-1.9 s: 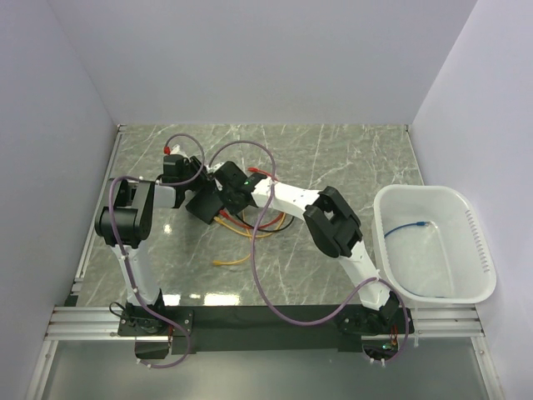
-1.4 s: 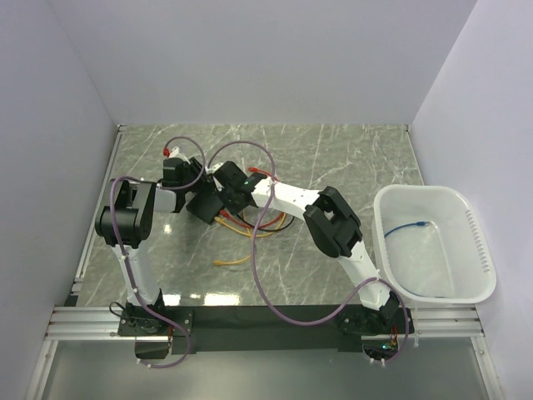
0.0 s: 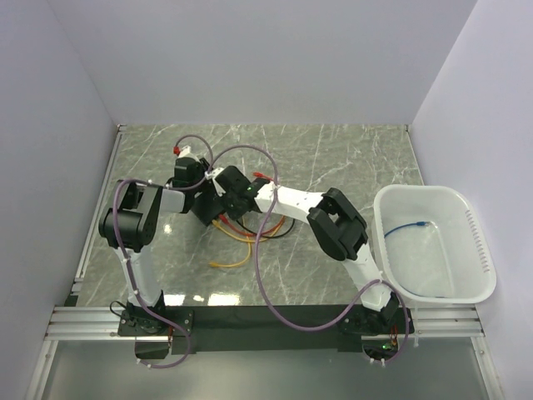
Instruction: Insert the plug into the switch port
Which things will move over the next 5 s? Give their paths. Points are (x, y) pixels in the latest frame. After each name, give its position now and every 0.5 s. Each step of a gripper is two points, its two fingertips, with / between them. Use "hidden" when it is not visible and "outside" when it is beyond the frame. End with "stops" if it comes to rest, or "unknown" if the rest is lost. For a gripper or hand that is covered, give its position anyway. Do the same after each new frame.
yellow ethernet cable: (242, 242) (241, 243) (243, 241) (243, 241) (243, 241) (243, 241) (243, 241) (243, 241) (244, 240) (258, 236) (264, 196)
yellow ethernet cable: (257, 221) (252, 227) (251, 230) stops
red ethernet cable: (262, 214) (260, 222) stops
black ethernet cable: (272, 217) (266, 224) (265, 228) (265, 228) (265, 228) (265, 228) (265, 228) (265, 228) (264, 227) (264, 224) (267, 221)
robot's left gripper: (218, 180)/(223, 177) (215, 181)/(222, 177) (207, 186)/(217, 179) (193, 173)/(202, 165) (189, 177)/(197, 170) stops
robot's right gripper: (230, 215)/(231, 215) (219, 212)/(223, 209) (221, 182)/(228, 177) (264, 172)/(273, 170) (264, 189)/(274, 186) (269, 193)/(275, 192) (255, 194)/(264, 191) (237, 210)/(247, 207) (239, 215)/(248, 211) (245, 213)/(245, 213) (240, 168)/(240, 168)

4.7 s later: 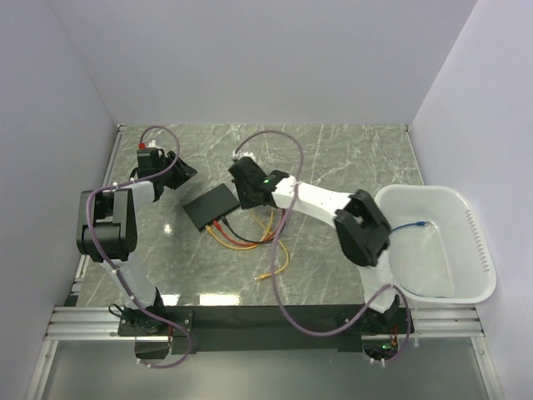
yellow ethernet cable: (269, 233) (260, 165) (276, 183) (266, 236) (259, 236) (259, 235) (259, 234) (258, 233) (258, 231) stops
robot's left gripper: (189, 177)/(195, 171) (189, 177)/(195, 171) (197, 176)/(202, 171) (212, 164)/(212, 161) (222, 162)/(225, 160) (228, 167)/(232, 165) (234, 168)/(234, 168) stops
robot's right gripper: (247, 203)/(247, 203) (245, 146)/(245, 146) (249, 151)/(249, 151) (236, 227)/(236, 227) (228, 219)/(228, 219) (229, 218)/(229, 218) (229, 215)/(229, 215) (228, 199)/(238, 195) (230, 179)/(235, 178) (226, 176)/(231, 176) (226, 175)/(231, 175)

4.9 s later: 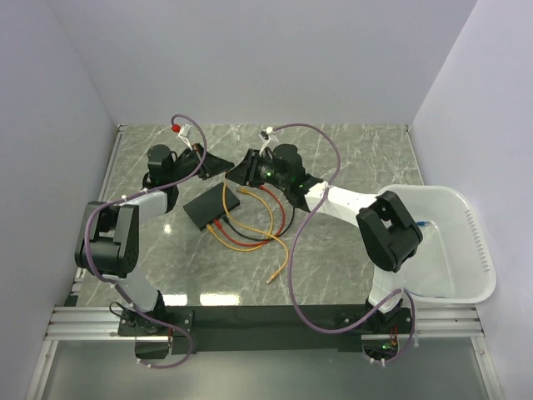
yellow ethernet cable: (256, 229) (256, 228) (256, 227) (262, 229) (268, 235) (274, 241) (274, 240) (273, 239) (272, 238) stops
robot's left gripper: (233, 164)/(233, 164) (233, 163)/(233, 163) (232, 162)/(232, 162) (224, 163)/(228, 162) (213, 165)/(217, 162) (195, 172)/(209, 164) (201, 180)/(214, 173) (208, 181)/(220, 175) (214, 181)/(225, 175) stops
robot's right gripper: (226, 175)/(231, 176) (225, 173)/(230, 174) (226, 172)/(227, 172) (237, 180)/(238, 180) (247, 202)/(249, 201) (245, 218)/(247, 217) (237, 219)/(239, 218) (239, 216)/(241, 215) stops

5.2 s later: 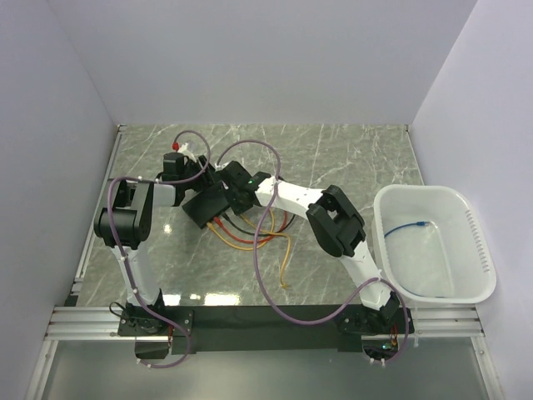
black network switch: (210, 204) (210, 204) (210, 204) (210, 204) (211, 202) (211, 201) (213, 200) (216, 198) (220, 195) (223, 192) (224, 188)
yellow ethernet cable: (269, 236) (270, 236) (271, 236) (272, 236) (272, 235) (273, 234) (275, 231) (280, 226) (286, 221) (295, 212) (294, 208)
yellow ethernet cable: (248, 229) (248, 229) (248, 229) (248, 229) (249, 228) (249, 228) (252, 226) (256, 223) (261, 219) (267, 213) (267, 209)
red ethernet cable: (259, 222) (259, 222) (259, 222) (259, 222) (259, 221) (260, 220) (263, 217) (267, 213) (272, 209) (277, 202) (277, 197)
black ethernet cable: (270, 215) (270, 215) (270, 215) (270, 215) (271, 215) (271, 214) (274, 212) (278, 208) (281, 203) (286, 197) (286, 192)
robot's left gripper: (215, 181)/(224, 177) (215, 181)/(224, 177) (215, 182)/(224, 177) (215, 182)/(224, 178) (218, 180)/(227, 177) (220, 178)/(229, 175) (222, 175)/(231, 173) (226, 175)/(235, 173) (227, 174)/(235, 172) (228, 174)/(236, 172) (230, 169)/(238, 168)
robot's right gripper: (237, 212)/(239, 211) (237, 213)/(239, 212) (238, 216)/(240, 215) (237, 214)/(239, 213) (238, 212)/(240, 211) (238, 210)/(240, 209) (238, 207)/(239, 206) (243, 203)/(244, 202) (248, 198)/(250, 197) (252, 194)/(253, 193) (251, 189)/(252, 188)

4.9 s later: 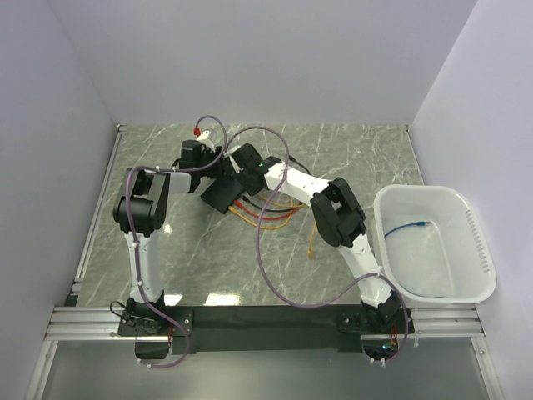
black network switch: (224, 189) (223, 184) (223, 180) (222, 179) (218, 184) (202, 193) (188, 201) stops
yellow ethernet cable: (295, 209) (291, 205) (288, 201) (286, 201) (277, 215) (252, 240) (232, 254) stops
yellow ethernet cable: (267, 210) (266, 206) (267, 202) (266, 201) (256, 213) (235, 234) (220, 245) stops
red ethernet cable: (277, 198) (276, 194) (276, 190) (275, 190) (265, 204) (243, 226) (229, 238) stops
black ethernet cable: (286, 193) (286, 189) (284, 185) (283, 184) (275, 199) (255, 223) (243, 235) stops
robot's left gripper: (230, 170)/(238, 169) (231, 166)/(239, 165) (231, 163)/(239, 163) (229, 161)/(238, 161) (232, 165)/(241, 165) (236, 170)/(245, 170) (241, 178)/(248, 177) (223, 185)/(231, 182) (199, 158)/(208, 154) (172, 146)/(183, 143) (166, 151)/(186, 147)
robot's right gripper: (252, 190)/(253, 189) (249, 186)/(251, 185) (248, 182)/(250, 181) (247, 179)/(249, 178) (245, 189)/(247, 188) (214, 199)/(216, 198) (216, 192)/(216, 192) (219, 196)/(219, 196) (231, 226)/(232, 225) (241, 245)/(249, 238) (240, 251)/(258, 235)

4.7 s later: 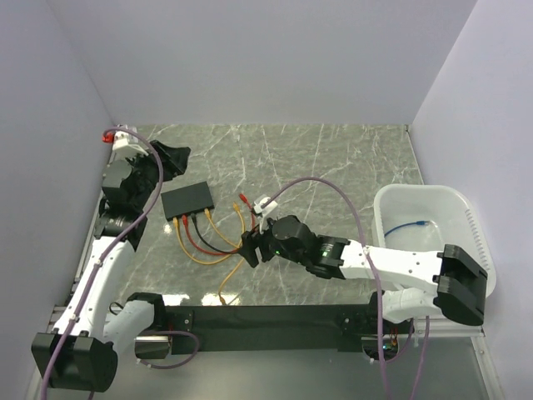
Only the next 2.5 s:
robot's left gripper: (170, 152)/(187, 147) (151, 161)/(174, 159) (129, 167)/(152, 164) stops

